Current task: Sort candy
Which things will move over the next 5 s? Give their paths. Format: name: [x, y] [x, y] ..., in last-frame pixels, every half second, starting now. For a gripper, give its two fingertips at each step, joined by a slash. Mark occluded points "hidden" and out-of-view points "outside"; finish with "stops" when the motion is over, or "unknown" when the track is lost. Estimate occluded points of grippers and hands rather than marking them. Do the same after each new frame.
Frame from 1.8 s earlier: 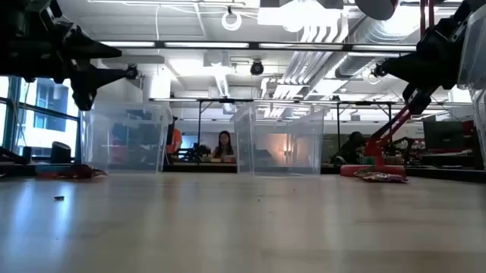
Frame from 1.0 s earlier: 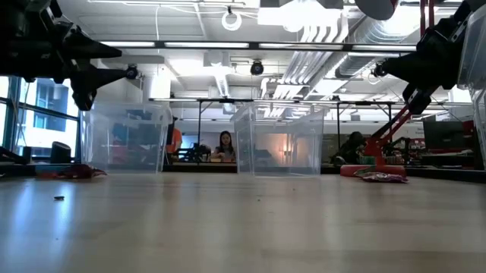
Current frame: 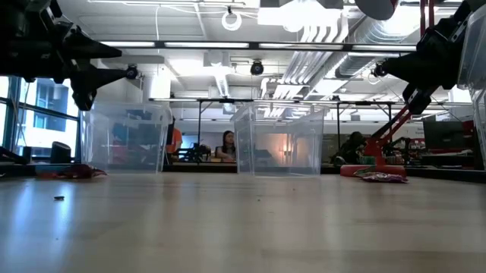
robot's left gripper: [128, 74]/[123, 57] [128, 74]/[123, 57] [128, 74]/[123, 57] [128, 74]/[123, 57] [128, 74]/[123, 57] [128, 74]/[123, 57] [128, 74]/[123, 57] [128, 74]/[123, 57] [128, 74]/[123, 57] [129, 63]/[123, 44] [121, 1]/outside

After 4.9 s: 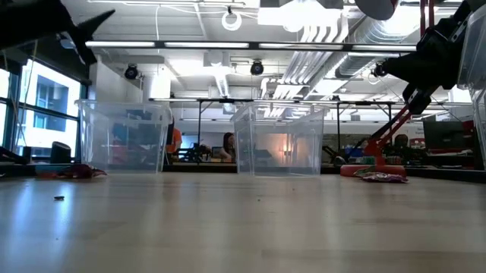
dark red candy packet: [80, 171] [80, 171] [80, 171] [80, 171] [80, 171] [80, 171] [80, 171] [80, 171] [81, 172] [92, 156] [136, 75]
robot's left gripper: [115, 6]/outside [174, 16]/outside outside outside outside [78, 84]/[80, 79] [45, 141]/[43, 149] [72, 148]/[73, 160] [76, 164]/[80, 176] [72, 176]/[73, 177] [148, 54]/[148, 54]
robot's right gripper: [383, 69]/[383, 69] [383, 69]/[383, 69] [392, 11]/[392, 11] outside outside outside outside outside stops

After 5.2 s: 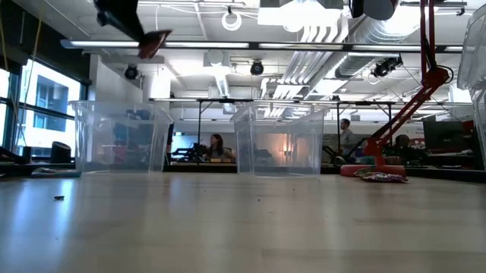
dark red candy packet: [153, 43] [130, 147] [125, 168] stops
dark red candy packet: hidden hidden hidden hidden hidden hidden [90, 69] [129, 69] [112, 130] [102, 167] [102, 167]
robot's left gripper: [145, 48]/[145, 48] [119, 94]/[123, 96] [116, 51]/[125, 32] [15, 85]/[10, 82] outside outside [108, 68]/[108, 66] [129, 69]/[131, 69] [130, 75]/[141, 67] [10, 71]/[14, 55] outside

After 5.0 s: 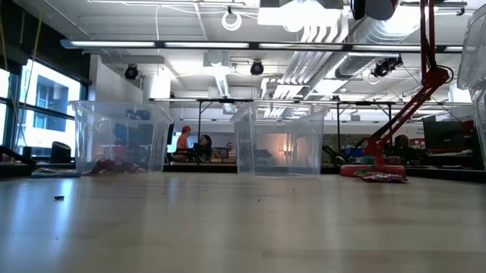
red and white candy packet: hidden hidden hidden hidden [137, 77] [121, 156] [118, 168] stops
red and white candy packet: [384, 177] [384, 177] [384, 177] [384, 177] [384, 177] [384, 177] [384, 177] [384, 177] [383, 177] [389, 162] hidden
robot's left gripper: outside outside outside [122, 44]/[123, 43] [139, 75]/[140, 75] [142, 89]/[150, 89] [181, 16]/[188, 2] [189, 2]/outside [190, 1]/outside outside [215, 4]/outside
robot's right gripper: outside outside outside outside outside outside [321, 1]/[325, 18] [379, 124]/[392, 126] [385, 179]/[400, 176] [401, 180]/[403, 180] [326, 15]/[326, 15]

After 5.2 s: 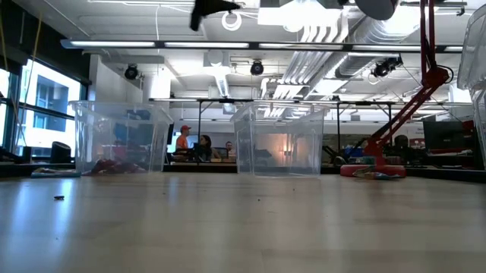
red and white candy packet: hidden hidden hidden hidden hidden [159, 58] [134, 134] [125, 164] stops
robot's left gripper: [244, 4]/outside outside outside outside outside [181, 38]/[181, 38] [120, 92]/[124, 93] [151, 66]/[163, 59] [185, 27]/[192, 12] [192, 32]/[198, 17] [193, 31]/[199, 16]

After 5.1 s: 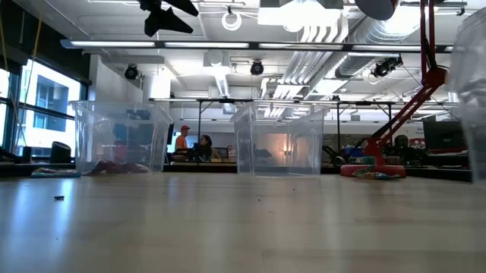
clear plastic bin: [473, 95] [442, 115] [442, 115] [442, 115] [442, 115] [439, 116] [437, 116] stops
robot's left gripper: [193, 31]/[199, 16] [193, 31]/[199, 16] [194, 30]/[199, 15] [194, 29]/[200, 14] outside outside outside outside outside outside outside

